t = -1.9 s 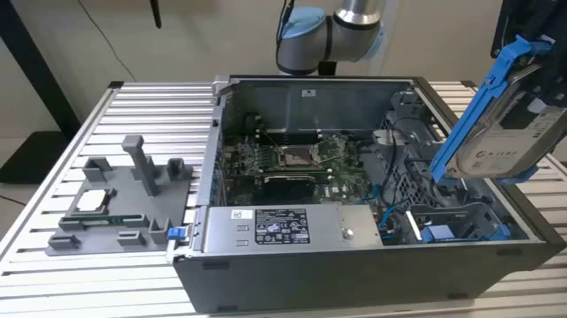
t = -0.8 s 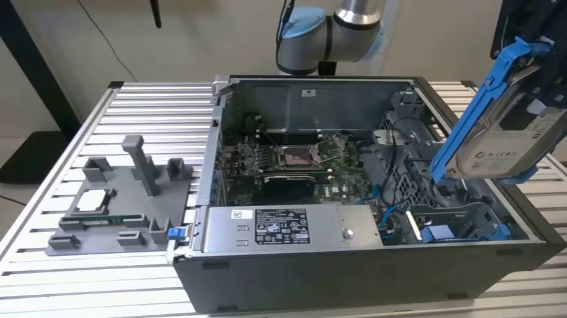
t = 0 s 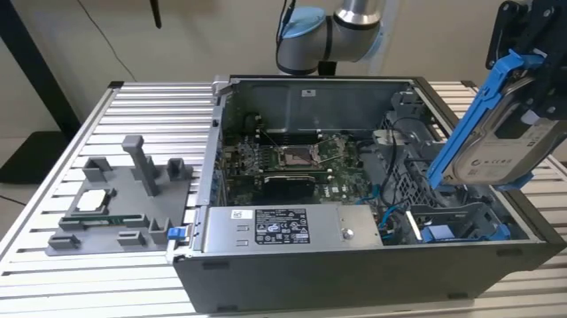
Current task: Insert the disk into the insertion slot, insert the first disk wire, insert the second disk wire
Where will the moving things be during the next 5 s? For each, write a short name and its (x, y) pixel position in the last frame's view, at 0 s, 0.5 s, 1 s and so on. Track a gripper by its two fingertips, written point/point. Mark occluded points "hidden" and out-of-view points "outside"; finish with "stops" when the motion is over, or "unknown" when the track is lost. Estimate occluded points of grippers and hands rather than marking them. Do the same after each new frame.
hard disk in blue caddy: (503, 128) (501, 132) (499, 135) (496, 139) (494, 142) (492, 145) (490, 147) (488, 150) (486, 153) (484, 156) (481, 160)
gripper: (496, 129)/(496, 129) (493, 134)/(493, 134) (490, 137)/(490, 137) (489, 139)/(489, 139) (488, 141)/(488, 141) (486, 144)/(486, 144) (485, 146)/(485, 146) (484, 148)/(484, 148) (482, 150)/(482, 150) (481, 153)/(481, 153) (478, 157)/(478, 157)

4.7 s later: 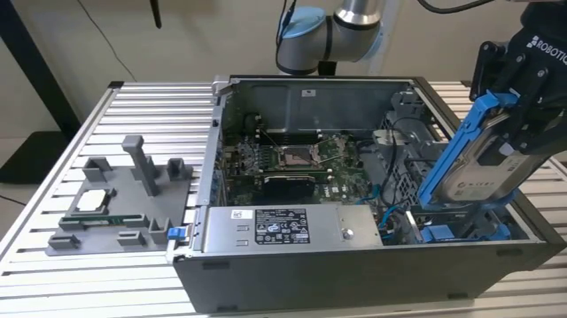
hard disk in blue caddy: (483, 157) (479, 163) (476, 168) (473, 173) (470, 178) (467, 182) stops
gripper: (480, 154)/(480, 154) (477, 160)/(477, 160) (475, 165)/(475, 165) (473, 171)/(473, 171) (469, 176)/(469, 176) (466, 181)/(466, 181) (465, 183)/(465, 183) (467, 180)/(467, 180) (469, 177)/(469, 177) stops

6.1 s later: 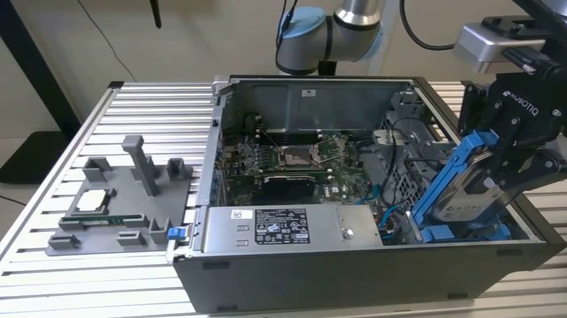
hard disk in blue caddy: (465, 187) (463, 191) (461, 195) (458, 199) (456, 203) (456, 205) (456, 205) (455, 204) (452, 202) (449, 206) (438, 234)
gripper: (467, 183)/(467, 183) (464, 187)/(464, 187) (464, 188)/(464, 188) (462, 190)/(462, 190) (462, 190)/(462, 190) (463, 188)/(463, 188) (450, 156)/(490, 210) (462, 187)/(462, 187) (459, 184)/(459, 184) (457, 183)/(457, 183) (445, 151)/(483, 204)

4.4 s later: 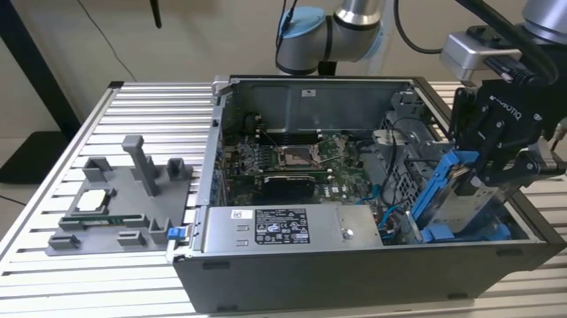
hard disk in blue caddy: (451, 201) (440, 228) (433, 245) stops
gripper: (457, 183)/(457, 183) (445, 152)/(483, 204) (448, 147)/(487, 199) (448, 140)/(487, 193) (444, 136)/(480, 188) (442, 136)/(475, 189) (440, 135)/(473, 187) (440, 135)/(473, 187) (437, 134)/(469, 185) stops

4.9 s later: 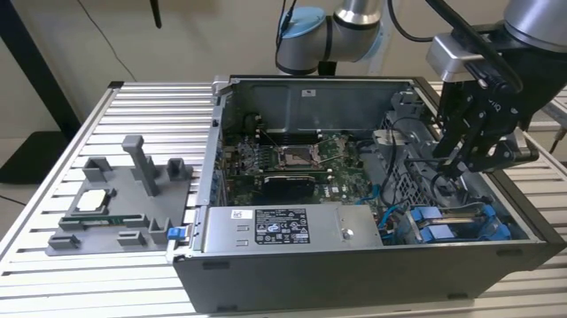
black disk wire: (433, 162) (433, 162) (434, 162) (434, 163) (435, 164) (437, 164) (441, 163) (445, 162) stops
gripper: (435, 135)/(466, 185) (446, 163)/(446, 163) (446, 163)/(446, 163) (446, 163)/(446, 163) (448, 166)/(448, 166) (454, 170)/(454, 170) (465, 174)/(465, 174) (471, 178)/(471, 178) (473, 181)/(473, 181) (472, 182)/(472, 182) (475, 187)/(475, 187)

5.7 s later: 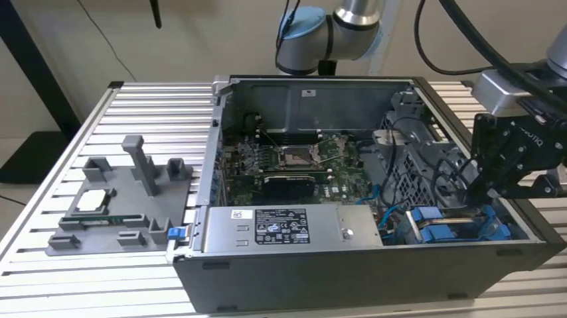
gripper: (475, 198)/(475, 198) (473, 201)/(473, 201) (473, 203)/(473, 203) (473, 202)/(473, 202) (471, 202)/(471, 202) (471, 203)/(471, 203) (470, 205)/(470, 205) (464, 197)/(477, 216) (460, 173)/(495, 225) (466, 165)/(502, 217) (473, 154)/(512, 206)

